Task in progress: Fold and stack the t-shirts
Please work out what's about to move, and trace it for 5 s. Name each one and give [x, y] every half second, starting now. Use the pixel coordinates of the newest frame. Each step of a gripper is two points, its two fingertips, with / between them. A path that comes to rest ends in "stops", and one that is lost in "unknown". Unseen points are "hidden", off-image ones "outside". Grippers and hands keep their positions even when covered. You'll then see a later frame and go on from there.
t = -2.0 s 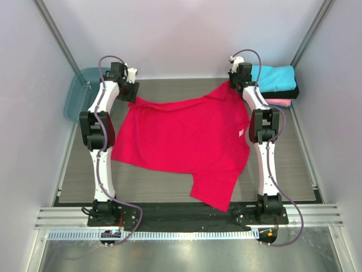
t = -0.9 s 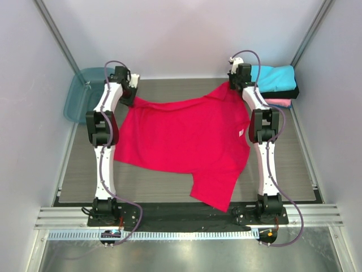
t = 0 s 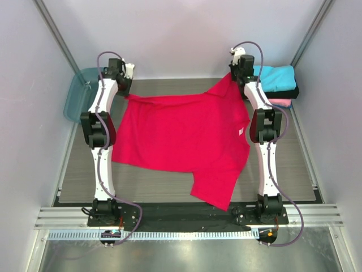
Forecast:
red t-shirt: [189, 137] [187, 127] [189, 129] [189, 135] [188, 139] [187, 142] stops
robot's left gripper: [127, 96]/[127, 96] [124, 84]/[124, 84] [126, 95]/[126, 95] [125, 97]/[125, 97] [124, 109]/[124, 109] [121, 118]/[121, 118] [120, 122]/[120, 122] [116, 121]/[122, 123] [124, 124]/[124, 124] [125, 129]/[125, 129] [124, 129]/[125, 129]
robot's right gripper: [233, 73]/[233, 73] [236, 64]/[236, 64] [241, 60]/[241, 60] [237, 84]/[237, 84] [241, 97]/[241, 97] [243, 111]/[243, 111] [241, 116]/[241, 116] [238, 116]/[238, 116] [235, 113]/[235, 113] [232, 106]/[232, 106] [227, 108]/[240, 99]

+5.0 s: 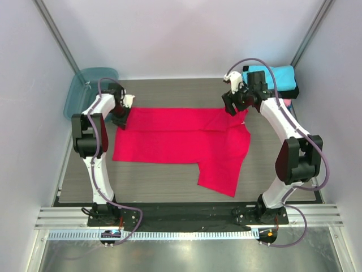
robot's left gripper: [124, 129]/[125, 129] [123, 128]/[124, 128] [123, 129]/[123, 129] [123, 128]/[123, 128] [122, 128]/[123, 128] [124, 128]/[124, 128] [124, 124]/[124, 124] [125, 123]/[125, 123] stops
robot's right gripper: [226, 111]/[236, 103] [223, 131]/[224, 130] [222, 128]/[224, 126] [222, 131]/[225, 127] [222, 132]/[225, 129] [223, 131]/[223, 131] [221, 129]/[221, 129] [223, 136]/[224, 135] [222, 129]/[222, 129] [215, 144]/[215, 144] [210, 137]/[210, 137]

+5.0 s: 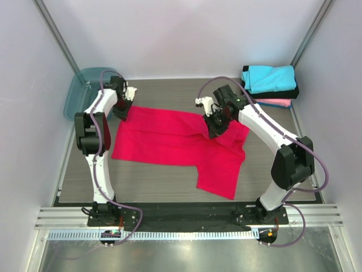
red t-shirt: [185, 145] [185, 145] [185, 145] [185, 145] [185, 145] [185, 144] [188, 134] stops
robot's left gripper: [126, 121]/[126, 121] [127, 122]/[127, 122] [127, 118]/[127, 119] [127, 121]/[128, 121] [128, 121]/[128, 121] [127, 121]/[127, 121] [126, 116]/[126, 116] [132, 99]/[133, 100] [188, 125]/[189, 126] [200, 140]/[201, 141] [205, 143]/[206, 143]
robot's right gripper: [210, 137]/[210, 137] [207, 142]/[207, 142] [206, 149]/[211, 145] [231, 121]/[238, 119] [236, 122]/[243, 121] [236, 121]/[242, 119] [235, 108]/[241, 105] [240, 98]/[249, 95] [236, 138]/[243, 135] [237, 138]/[243, 135] [234, 132]/[240, 130]

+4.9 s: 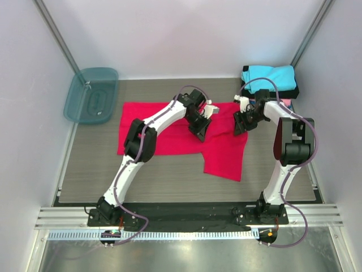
robot's left gripper: [203, 141]/[204, 142] [206, 144]/[207, 145] [206, 144]/[207, 145] [205, 143]/[205, 144] [203, 142]/[204, 143] [203, 141]/[204, 142] [206, 138]/[208, 140] [208, 139]/[210, 141] [208, 140]/[210, 141] [200, 131]/[203, 134] [191, 117]/[195, 120]
robot's right gripper: [234, 134]/[241, 132] [233, 133]/[239, 130] [232, 124]/[232, 124] [231, 125]/[231, 125] [222, 117]/[227, 117] [233, 117]/[239, 116] [233, 121]/[239, 120] [232, 129]/[237, 128] [227, 119]/[230, 118] [216, 106]/[217, 106] [217, 100]/[222, 99]

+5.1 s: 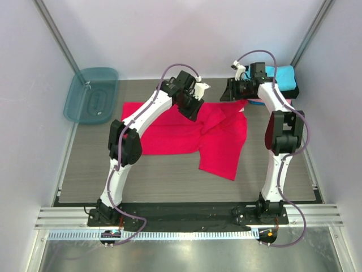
red t-shirt: [187, 133] [187, 133] [187, 133] [187, 133] [187, 133] [187, 133] [187, 133] [187, 133] [187, 135] [186, 142] [186, 143]
robot's left gripper: [193, 118]/[196, 121] [189, 120]/[192, 122] [186, 118]/[189, 120] [186, 118]/[189, 120] [186, 118]/[189, 120] [182, 113]/[185, 115] [157, 101]/[164, 104] [141, 105]/[147, 107] [140, 119]/[145, 122] [138, 128]/[143, 130] [140, 113]/[146, 115]
robot's right gripper: [220, 100]/[224, 99] [220, 116]/[224, 116] [221, 118]/[225, 117] [223, 119]/[224, 119] [227, 112]/[227, 112] [231, 128]/[231, 128] [236, 128]/[241, 127] [240, 112]/[244, 112] [237, 117]/[241, 117] [239, 124]/[242, 123] [248, 109]/[253, 107]

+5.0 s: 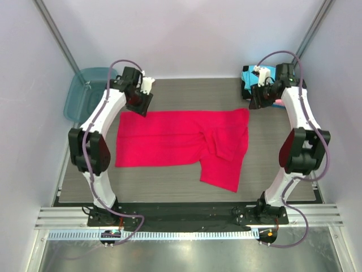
robot's left gripper: [140, 113]/[146, 116] [143, 146]/[146, 147] [142, 149]/[144, 150] [140, 148]/[142, 149] [139, 142]/[141, 143] [136, 145]/[138, 146] [123, 154]/[126, 155] [118, 157]/[120, 159] [121, 148]/[123, 150] [136, 124]/[138, 125] [135, 125]/[137, 126]
robot's right gripper: [249, 108]/[254, 107] [246, 140]/[249, 139] [244, 143]/[246, 142] [249, 142]/[252, 141] [249, 137]/[251, 136] [243, 132]/[246, 132] [235, 118]/[238, 117] [233, 116]/[236, 115] [233, 114]/[235, 114] [238, 122]/[241, 120] [237, 162]/[239, 159]

